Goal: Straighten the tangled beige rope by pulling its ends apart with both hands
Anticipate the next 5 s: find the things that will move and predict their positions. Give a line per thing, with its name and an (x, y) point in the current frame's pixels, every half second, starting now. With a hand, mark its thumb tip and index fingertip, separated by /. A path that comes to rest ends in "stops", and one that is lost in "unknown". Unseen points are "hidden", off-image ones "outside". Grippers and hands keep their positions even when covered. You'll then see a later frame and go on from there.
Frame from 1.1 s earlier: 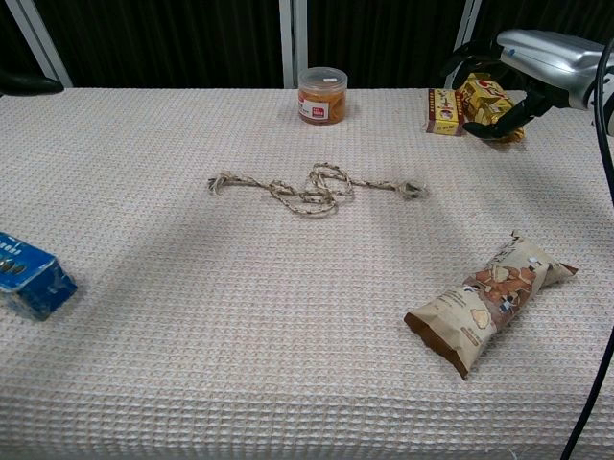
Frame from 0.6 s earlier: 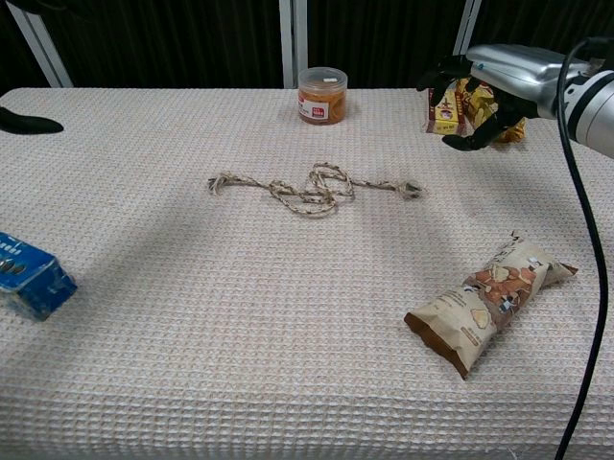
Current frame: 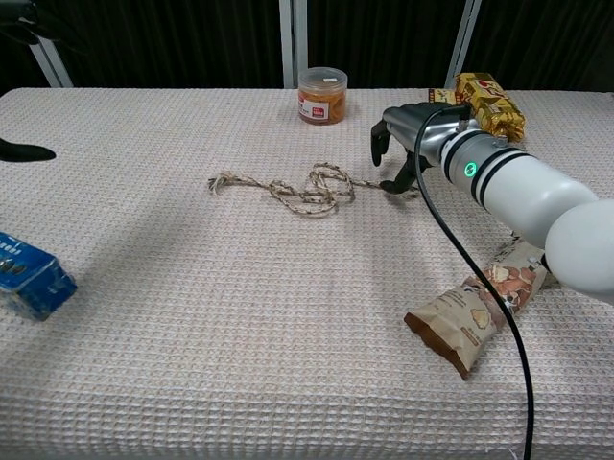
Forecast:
beige braided rope: (316, 189) (316, 189) (316, 188) (321, 185) (330, 179) (335, 175) (337, 174) (337, 174) (338, 171) (332, 163) (324, 153)
left hand: (55, 155)/(86, 54) (48, 160)/(80, 59) (54, 161)/(85, 63) (100, 168)/(129, 88) (188, 182)/(205, 134) (235, 190)/(244, 161) (248, 187)/(252, 175) (247, 185)/(249, 178) (237, 177)/(240, 171) (176, 150)/(179, 143) (76, 143)/(79, 136)
right hand: (381, 185)/(377, 165) (369, 190)/(368, 179) (369, 181)/(370, 173) (386, 164)/(388, 157) (421, 139)/(423, 132) (441, 124)/(443, 117) (445, 123)/(448, 116) (448, 122)/(450, 115) (457, 118)/(459, 110) (507, 100)/(509, 92) (565, 84)/(567, 75)

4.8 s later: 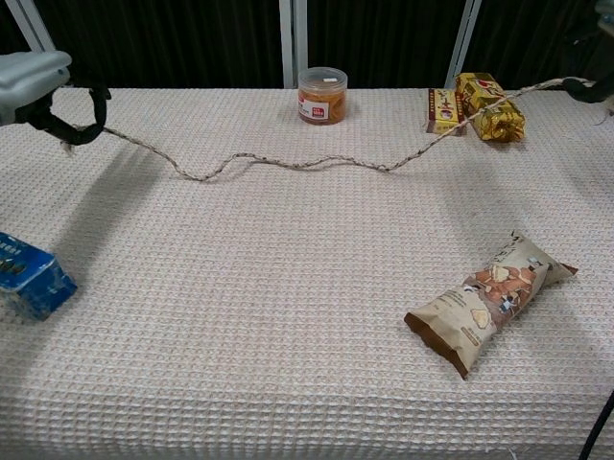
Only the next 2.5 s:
beige braided rope: (323, 155) (324, 155) (321, 177) (319, 184) stops
left hand: (98, 130)/(101, 124) (55, 161)/(57, 154) (50, 177)/(53, 164) (34, 162)/(34, 117) (24, 152)/(23, 88) outside
right hand: (565, 84)/(567, 75) outside (601, 149)/(602, 142) outside outside outside

